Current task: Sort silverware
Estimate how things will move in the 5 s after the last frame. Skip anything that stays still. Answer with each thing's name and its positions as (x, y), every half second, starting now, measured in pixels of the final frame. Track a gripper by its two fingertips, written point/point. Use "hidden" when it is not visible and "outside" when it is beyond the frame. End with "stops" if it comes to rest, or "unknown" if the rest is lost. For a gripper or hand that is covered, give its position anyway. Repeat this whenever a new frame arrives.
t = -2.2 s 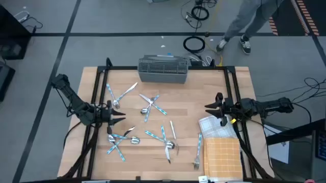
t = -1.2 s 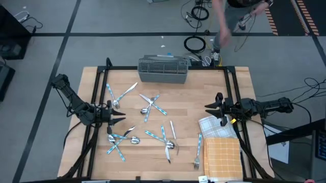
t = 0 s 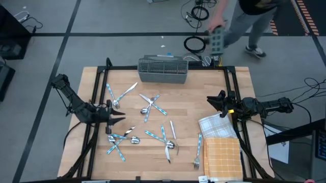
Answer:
robot's left gripper: (125, 115)/(125, 119) (121, 106)/(121, 110) (112, 95)/(111, 97) (110, 82)/(111, 85) (119, 86)/(121, 88) (107, 94)/(111, 94) (124, 104)/(125, 107) (125, 123)/(125, 128) (123, 131)/(123, 138) (128, 135)/(127, 141) (128, 136)/(128, 142)
robot's right gripper: (207, 100)/(207, 97) (209, 95)/(209, 93) (211, 93)/(211, 91) (210, 94)/(210, 92) (207, 97)/(207, 95) (207, 98)/(207, 96) (206, 98)/(207, 96) (205, 100)/(206, 97) stops

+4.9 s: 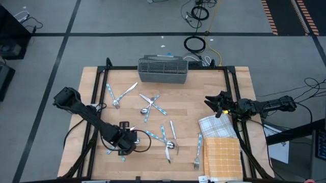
blue-handled spoon: (127, 138) (127, 138) (127, 138) (129, 127) (131, 116) (134, 94) (139, 65) (144, 61) (143, 62) (142, 63) (141, 64)
robot's left gripper: (129, 136)/(129, 142) (131, 137)/(131, 143) (131, 137)/(131, 138) (136, 137)/(136, 137) (142, 123)/(142, 123) (135, 69)/(135, 69) (140, 51)/(140, 51) (147, 54)/(147, 54) (139, 59)/(140, 59) (141, 60)/(144, 62) (137, 58)/(141, 61)

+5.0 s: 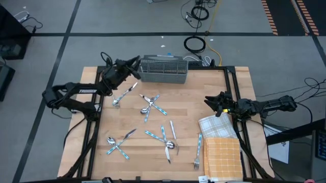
blue-handled fork: (113, 97) (113, 97) (113, 97) (113, 97) (113, 97) (113, 97) (113, 97) (114, 93) (120, 74) (126, 55) (144, 60)
robot's left gripper: (137, 58)/(141, 61) (126, 68)/(130, 70) (109, 87)/(115, 87) (109, 93)/(114, 92) (110, 96)/(115, 95) (111, 98)/(116, 97) (113, 100)/(114, 99) (118, 97)/(118, 97) (127, 84)/(127, 83) (132, 55)/(131, 54) (153, 71)/(153, 71)

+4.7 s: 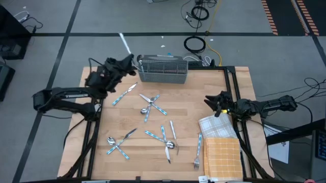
blue-handled fork: (129, 52) (154, 65) (140, 45) (147, 48) (155, 51) (163, 53) (162, 53) (161, 54) (164, 54) (165, 56) (166, 58)
robot's left gripper: (135, 56)/(134, 56) (155, 70)/(155, 70) (137, 45)/(137, 46) (146, 50)/(146, 50) (153, 48)/(153, 48) (163, 51)/(163, 51) (165, 52)/(164, 52) (161, 49)/(161, 49) (165, 52)/(165, 52) (164, 52)/(164, 52) (165, 56)/(164, 56)

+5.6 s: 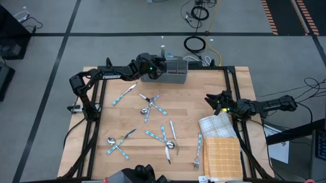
blue-handled fork: (166, 60) (166, 64) (166, 68) stops
blue-handled fork: (198, 152) (198, 152) (198, 152) (198, 152) (198, 152) (198, 152) (198, 152) (198, 152) (192, 143) (187, 127) (188, 87)
robot's left gripper: (165, 59)/(163, 58) (166, 59)/(164, 58) (160, 33)/(161, 35) (145, 66)/(144, 70) (130, 80)/(128, 83) (114, 83)/(112, 87) (115, 83)/(113, 87) (117, 83)/(115, 87) stops
robot's right gripper: (205, 98)/(206, 95) (205, 98)/(206, 95) (209, 95)/(209, 91) (204, 96)/(204, 91) (188, 128)/(192, 123) (192, 153)/(198, 151) (193, 154)/(200, 153) (195, 154)/(199, 154) (196, 153)/(196, 153) (189, 128)/(189, 128) (190, 91)/(190, 91)

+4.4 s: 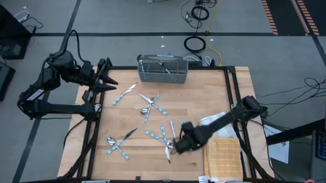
blue-handled fork: (187, 136) (186, 92) (193, 66) (191, 52) (186, 53) (182, 54) (177, 55) (177, 57) hidden hidden hidden
robot's left gripper: (117, 84)/(116, 88) (117, 83)/(116, 88) (118, 80)/(117, 85) (119, 75)/(119, 79) (119, 73)/(119, 78) stops
robot's right gripper: (186, 138)/(186, 138) (190, 96)/(190, 96) (196, 66)/(196, 66) (198, 48)/(198, 48) (198, 49)/(198, 49) (186, 51)/(186, 51) (178, 53)/(178, 53) (179, 57)/(179, 57) (181, 57)/(180, 56) (181, 57)/(179, 55) (179, 51)/(179, 48)

